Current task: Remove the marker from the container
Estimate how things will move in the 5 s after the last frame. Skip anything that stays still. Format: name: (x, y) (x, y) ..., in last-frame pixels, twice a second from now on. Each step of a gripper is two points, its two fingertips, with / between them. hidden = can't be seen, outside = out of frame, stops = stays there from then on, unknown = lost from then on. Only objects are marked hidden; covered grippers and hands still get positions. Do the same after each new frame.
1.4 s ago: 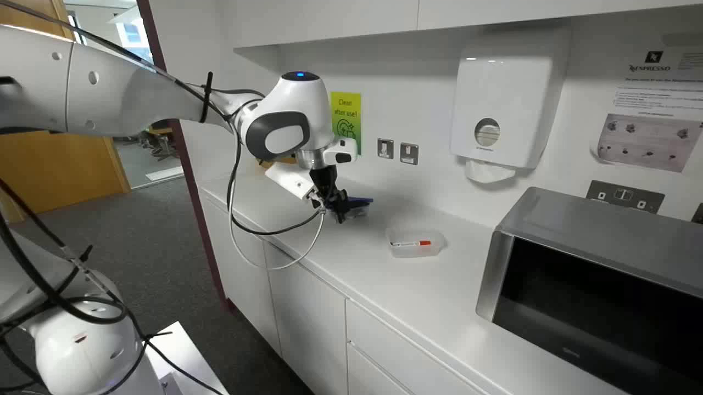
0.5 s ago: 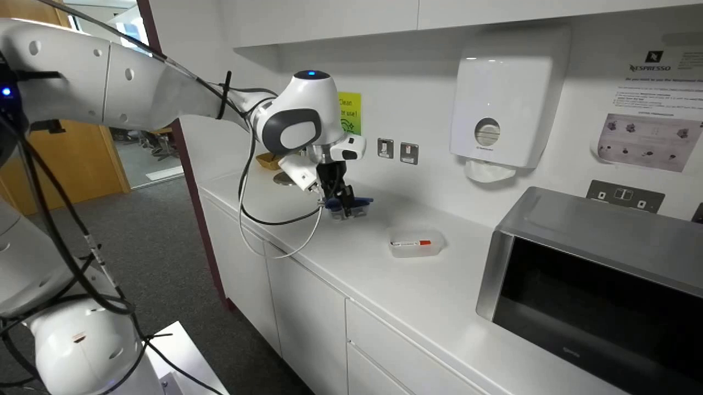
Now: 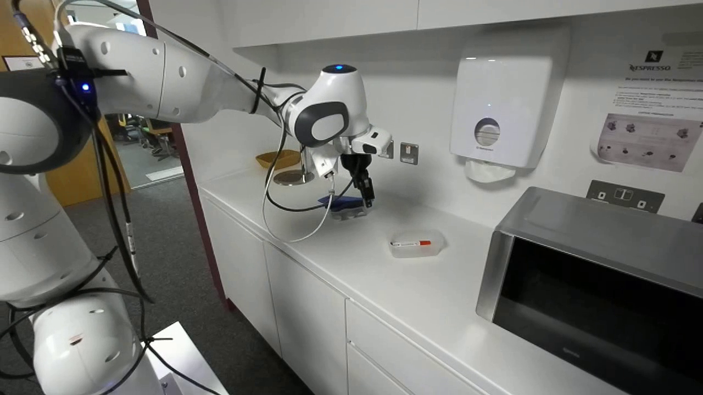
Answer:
gripper: (370, 207)/(359, 188) (371, 207)/(362, 188) (376, 209)/(369, 189) (390, 210)/(385, 190) (402, 214)/(399, 196) (411, 225)/(408, 208) (414, 231)/(411, 214) (416, 238)/(412, 223) (416, 240)/(412, 227) (414, 242)/(410, 229) (411, 243)/(407, 231)

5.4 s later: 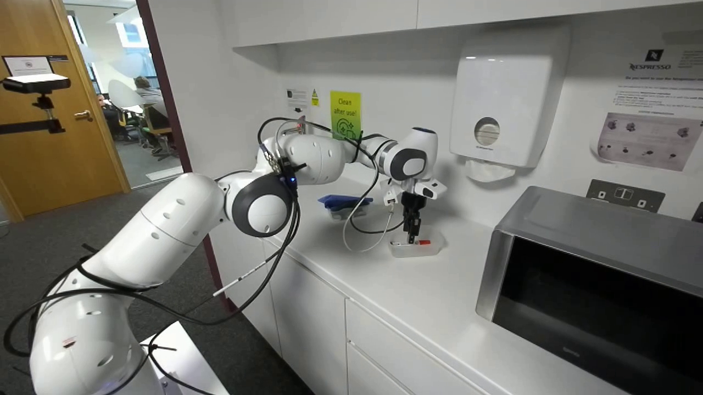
white marker with red cap: (411, 244) (411, 244) (411, 244) (411, 244) (412, 245) (413, 244) (408, 227) (403, 209) (386, 209) (378, 217) (372, 223)
gripper: (410, 244)/(406, 232) (412, 248)/(408, 237) (412, 250)/(408, 238) (410, 253)/(406, 241) (409, 251)/(407, 245) (410, 249)/(408, 245) (412, 233)/(411, 229) (405, 211)/(403, 208) (385, 210)/(383, 207) (378, 219)/(375, 217) (371, 226)/(368, 223)

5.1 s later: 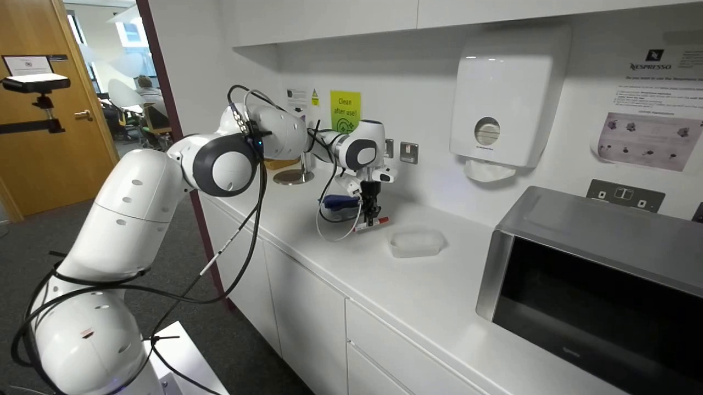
white marker with red cap: (371, 224) (364, 229) (359, 233) (359, 235) (359, 237) (359, 241) (360, 245) stops
gripper: (370, 227)/(367, 224) (362, 233)/(359, 230) (357, 237)/(354, 234) (357, 239)/(354, 237) (357, 239)/(355, 237) (359, 242)/(356, 239) (359, 250)/(356, 247) (361, 250)/(356, 247) (365, 236)/(353, 226) (351, 217)/(337, 207) (333, 219)/(319, 208)

